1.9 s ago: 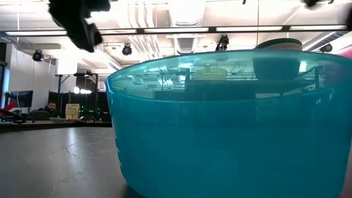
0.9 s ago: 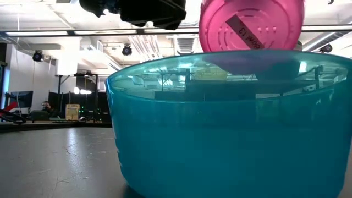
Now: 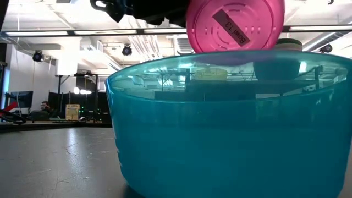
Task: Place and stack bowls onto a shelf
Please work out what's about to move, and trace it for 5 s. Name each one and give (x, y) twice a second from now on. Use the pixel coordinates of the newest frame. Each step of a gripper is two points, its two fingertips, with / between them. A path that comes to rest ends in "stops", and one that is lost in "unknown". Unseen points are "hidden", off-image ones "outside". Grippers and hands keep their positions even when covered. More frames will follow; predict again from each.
pink bowl: (235, 18) (223, 15) (221, 21) (219, 31) (216, 38) (212, 49) (210, 67) (206, 72) stops
left gripper: (194, 24)/(199, 11) (181, 19)/(186, 13) (186, 19)/(191, 13) (198, 24)/(201, 17) (206, 38)/(207, 34) (210, 52)/(211, 49) (207, 65)/(209, 63) (203, 68)/(207, 65) (191, 64)/(201, 62) (183, 57)/(193, 54) (173, 45)/(186, 37)
right gripper: outside outside outside outside outside (267, 6)/(276, 1) (272, 14)/(281, 11) (273, 13)/(282, 9) (272, 13)/(281, 10) (271, 14)/(280, 10) (267, 12)/(275, 8)

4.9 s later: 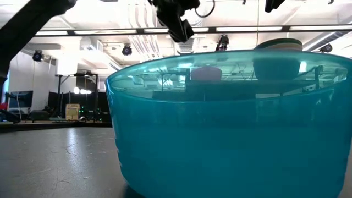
lime green bowl: hidden hidden hidden hidden hidden hidden hidden hidden (37, 44) (76, 26) (136, 15)
left gripper: (181, 42)/(193, 35) (140, 53)/(159, 43) (66, 67)/(90, 59) outside outside outside outside outside (27, 20)/(36, 13) (47, 11)/(54, 5) (104, 10)/(108, 5)

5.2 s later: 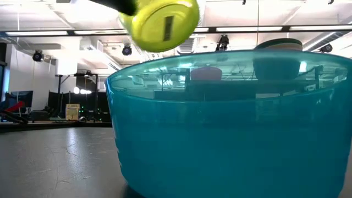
lime green bowl: (158, 16) (184, 1) hidden hidden hidden hidden (231, 0) (224, 17) (213, 44) (203, 64) (206, 66)
left gripper: (133, 14)/(136, 8) outside outside outside outside outside outside outside (171, 45)/(166, 27) (151, 57)/(163, 34) (149, 58)/(160, 37)
right gripper: outside outside outside outside outside outside outside outside (209, 41)/(212, 39) (199, 62)/(202, 61) (203, 64)/(206, 62)

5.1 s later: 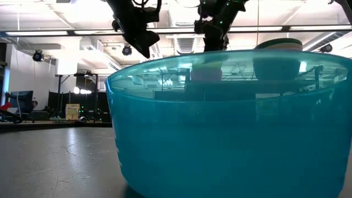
translucent blue bowl: (232, 127) (232, 127) (232, 127) (232, 127) (232, 127) (232, 127) (232, 127) (232, 127) (204, 128) (189, 83) hidden
left gripper: (149, 58)/(159, 38) (149, 58)/(159, 38) (141, 56)/(157, 45) (139, 64)/(152, 45) (105, 46)/(128, 37) (71, 28)/(103, 29) (56, 36)/(95, 41) (71, 86)/(114, 82) (94, 130)/(122, 121) (101, 92)/(115, 87) outside
right gripper: (203, 64)/(207, 62) (203, 64)/(213, 62) (207, 45)/(219, 38) (203, 16)/(227, 16) outside outside outside outside outside outside outside

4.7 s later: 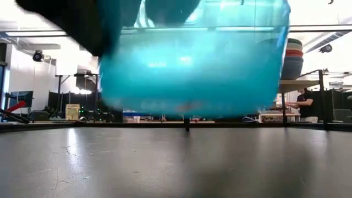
translucent blue bowl: (191, 52) hidden hidden hidden hidden hidden hidden hidden hidden (210, 19) (206, 53)
left gripper: (98, 56)/(109, 54) outside outside outside outside outside outside outside outside outside (86, 17)/(97, 14)
right gripper: outside outside outside outside outside outside outside outside outside (208, 12)/(212, 9) (200, 50)/(203, 48)

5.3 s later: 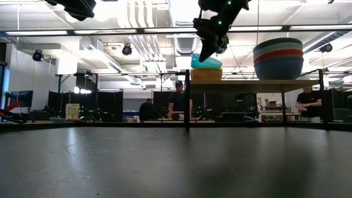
pink bowl: (206, 74) (213, 73) stops
lime green bowl: (206, 72) (213, 72) stops
translucent blue bowl: (206, 63) (213, 65) (213, 70) stops
yellow bowl: (206, 75) (213, 74) stops
left gripper: (81, 20)/(93, 16) (81, 18)/(93, 15) (81, 18)/(93, 15) (81, 19)/(93, 15) (81, 19)/(93, 15) (81, 19)/(93, 15) (88, 34)/(91, 30) (92, 29)/(95, 26) (95, 26)/(98, 23) stops
right gripper: (200, 62)/(203, 59) (207, 64)/(212, 61) (213, 55)/(222, 52) (246, 35)/(250, 31) (261, 28)/(264, 26) (261, 34)/(265, 32) (274, 46)/(277, 43) (272, 44)/(275, 42) (269, 41)/(273, 39) (268, 45)/(272, 44) (267, 57)/(273, 57)

